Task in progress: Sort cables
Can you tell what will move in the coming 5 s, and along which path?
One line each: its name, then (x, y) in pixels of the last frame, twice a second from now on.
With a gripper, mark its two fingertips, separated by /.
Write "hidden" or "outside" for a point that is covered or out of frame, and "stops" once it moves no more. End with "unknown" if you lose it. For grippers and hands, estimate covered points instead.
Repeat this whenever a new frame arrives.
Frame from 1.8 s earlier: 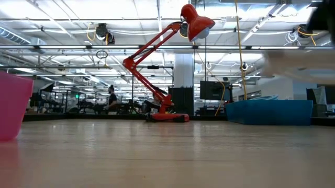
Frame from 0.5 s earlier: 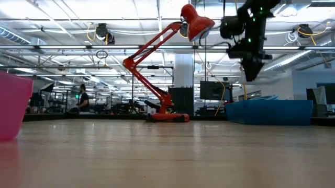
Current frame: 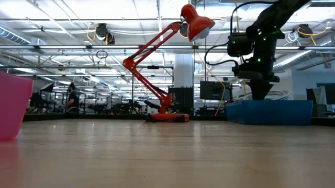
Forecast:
coiled white cable: (263, 97) (250, 98) (250, 98) (250, 98) (250, 97) (250, 97) (250, 97) (251, 98) stops
robot's right gripper: (256, 106)/(257, 106) (244, 90)/(250, 92) (253, 79)/(255, 80) (237, 80)/(237, 80) (238, 97)/(238, 97) (250, 100)/(250, 100) (234, 94)/(234, 94) (237, 109)/(237, 109) (249, 110)/(249, 110) (230, 80)/(230, 80) (259, 94)/(259, 94)

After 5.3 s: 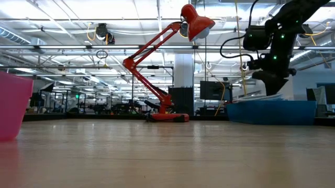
coiled white cable: (257, 98) (259, 98) (261, 98) (263, 98) (264, 98) (263, 98) (279, 96) (287, 95) (292, 95) stops
robot's right gripper: (269, 100)/(269, 100) (273, 100)/(273, 100) (278, 100)/(278, 100) (274, 94)/(274, 94) (246, 87)/(246, 87) (241, 104)/(241, 104) (265, 118)/(265, 118) (263, 105)/(263, 105) (251, 81)/(251, 81) (270, 91)/(270, 91) (279, 94)/(279, 94)

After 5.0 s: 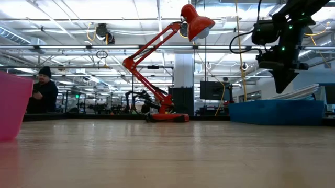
coiled white cable: (292, 95) (286, 96) (282, 96) (281, 96) (280, 97) (276, 99) (265, 98) (266, 98) (267, 98) (269, 97) (272, 98)
robot's right gripper: (279, 94)/(279, 94) (272, 100)/(272, 100) (260, 99)/(260, 99) (272, 99)/(272, 99) (269, 106)/(269, 106) (267, 118)/(267, 118) (252, 98)/(252, 98) (267, 104)/(267, 104) (273, 105)/(273, 105) (278, 104)/(278, 104) (280, 105)/(280, 105)

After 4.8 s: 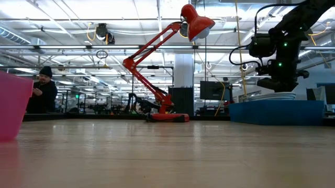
robot's left gripper: outside outside outside outside outside outside outside outside outside (96, 5)/(96, 5) (96, 39)/(96, 39)
robot's right gripper: (280, 104)/(280, 104) (280, 109)/(280, 109) (280, 109)/(280, 109) (276, 110)/(280, 109) (266, 101)/(271, 100) (243, 42)/(246, 47) outside outside outside (251, 32)/(251, 32) (251, 57)/(251, 57)

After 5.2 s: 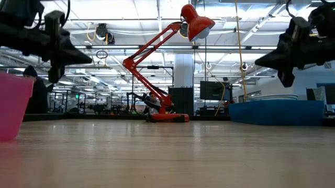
robot's left gripper: (93, 59)/(93, 59) (89, 79)/(89, 79) (90, 88)/(90, 88) (91, 87)/(91, 87) stops
robot's right gripper: (256, 67)/(256, 67) (265, 86)/(265, 86) (269, 108)/(269, 108) (264, 104)/(264, 104) (247, 74)/(247, 74) (246, 72)/(246, 72) stops

